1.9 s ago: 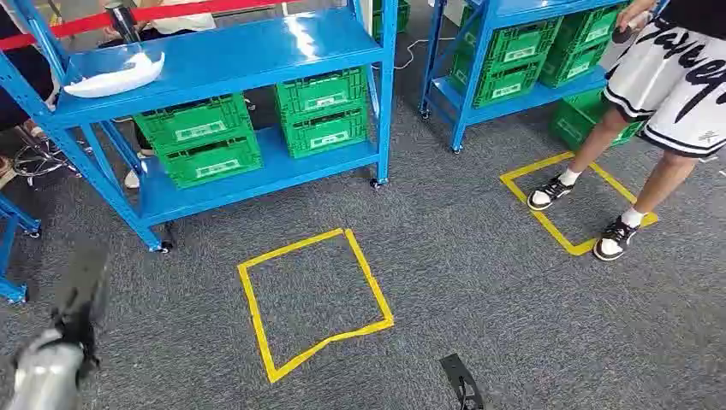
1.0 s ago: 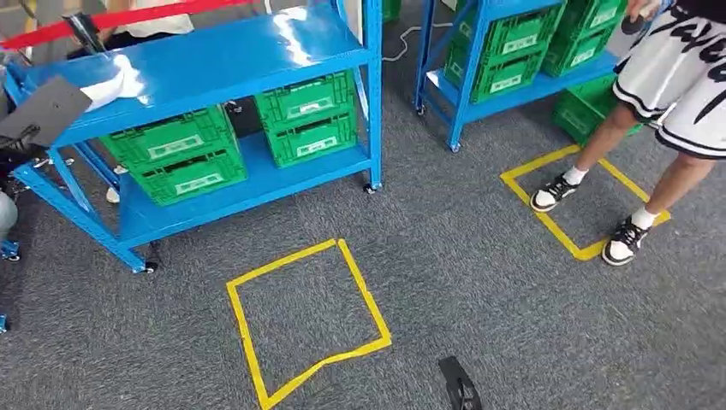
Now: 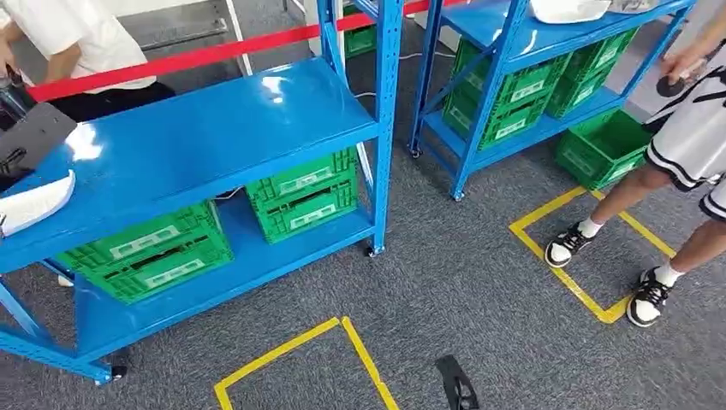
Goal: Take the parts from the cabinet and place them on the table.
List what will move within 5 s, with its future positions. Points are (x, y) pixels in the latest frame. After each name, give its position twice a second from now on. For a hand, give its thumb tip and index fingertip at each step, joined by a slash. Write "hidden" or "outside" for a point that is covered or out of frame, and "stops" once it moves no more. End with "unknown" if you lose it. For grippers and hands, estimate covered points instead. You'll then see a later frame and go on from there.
white curved plastic part: (18, 210) (17, 227) (17, 245) (23, 255) (32, 255) (25, 259) (30, 257) (31, 260) (20, 276) (25, 283) (29, 289)
left robot hand: (23, 165)/(18, 136) (23, 177)/(18, 148) (23, 190)/(18, 161) (20, 199)/(16, 172) (25, 204)/(20, 178) (29, 203)/(25, 174) (33, 203)/(28, 175) (37, 203)/(30, 172) (39, 205)/(24, 163) (28, 225)/(19, 188) (18, 246)/(13, 212)

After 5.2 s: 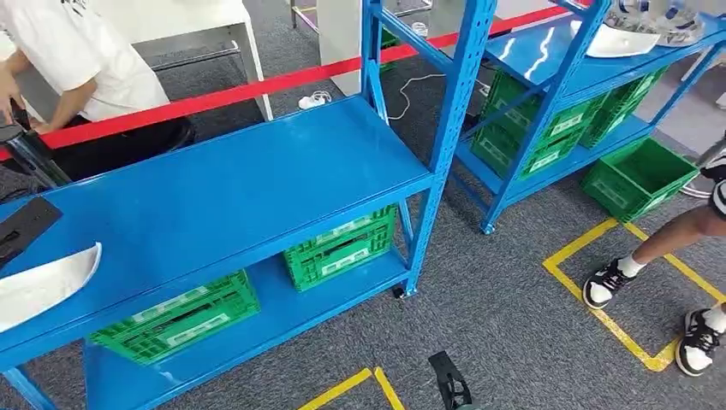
white curved plastic part: (31, 291) (24, 303) (27, 303) (28, 302) (28, 302) (40, 299) (54, 296) (59, 298) (61, 297) (69, 293) (66, 285)
left robot hand: (14, 254)/(11, 222) (10, 286)/(13, 248) (15, 303)/(17, 260) (58, 291)/(30, 255) (73, 318)/(46, 265) (79, 322)/(69, 276) (84, 323)/(93, 290) (89, 324)/(102, 294) (93, 323)/(106, 294) (99, 316)/(111, 288) (98, 297)/(104, 271)

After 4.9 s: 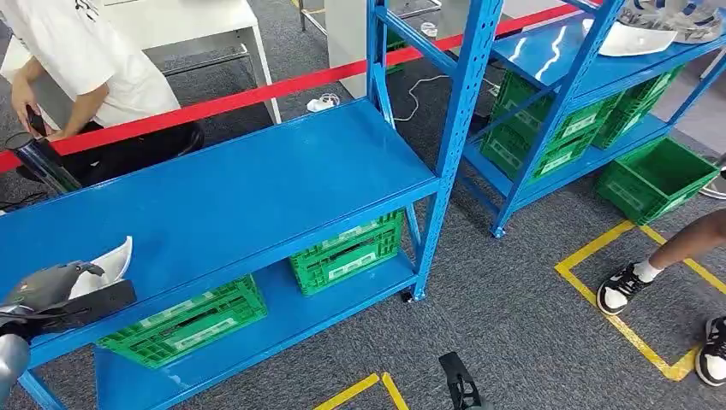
white curved plastic part: (66, 285) (68, 283) (68, 285) (68, 291) (67, 284) (76, 280) (75, 282) (78, 280) (87, 274) (82, 255) (66, 158)
left robot hand: (98, 298)/(104, 272) (98, 295)/(105, 268) (102, 298)/(110, 267) (100, 313)/(111, 274) (96, 314)/(99, 262) (91, 306)/(77, 245) (90, 303)/(78, 247) (97, 301)/(94, 267) (105, 301)/(98, 276) (99, 283)/(88, 257) (68, 193)/(41, 170)

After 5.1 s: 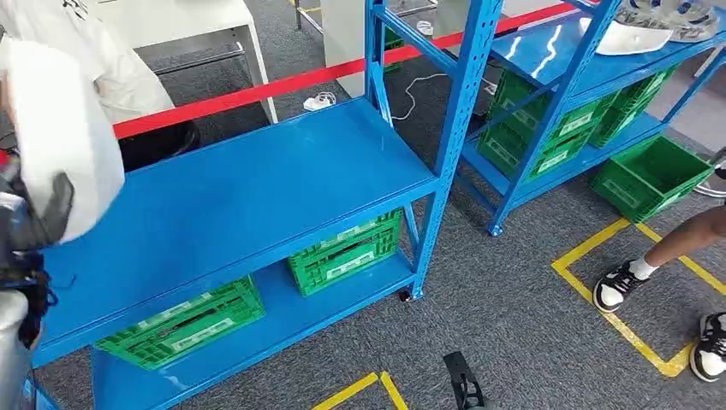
white curved plastic part: (62, 138) (25, 122) (34, 134) (35, 150) (37, 166) (34, 172) (29, 172) (24, 177) (20, 183) (19, 188) (15, 186)
left robot hand: (61, 174)/(32, 153) outside outside outside (0, 224)/(5, 181) outside outside outside outside outside outside

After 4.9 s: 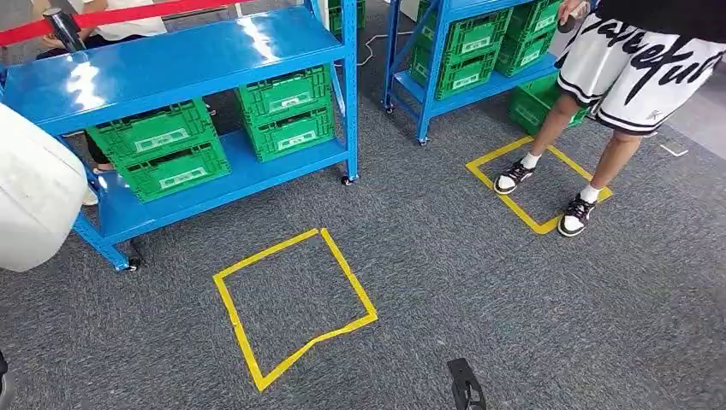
white curved plastic part: (15, 185) (14, 191) (12, 197) (9, 203) (7, 207) (8, 210) (9, 212) (8, 213) (12, 203) (18, 195) (21, 189)

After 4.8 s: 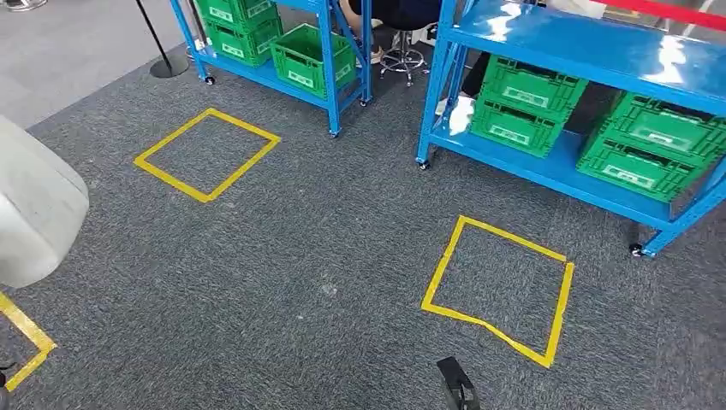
white curved plastic part: (15, 197) (29, 177) (39, 165) (40, 165) (37, 172) (29, 184) (20, 194) (12, 197) (10, 197) (7, 204) (4, 194)
left robot hand: outside (14, 210)/(11, 172) (16, 207)/(14, 170) (20, 210)/(16, 172) (18, 215)/(14, 178) (9, 225)/(6, 189) (1, 233)/(0, 198) outside outside outside outside

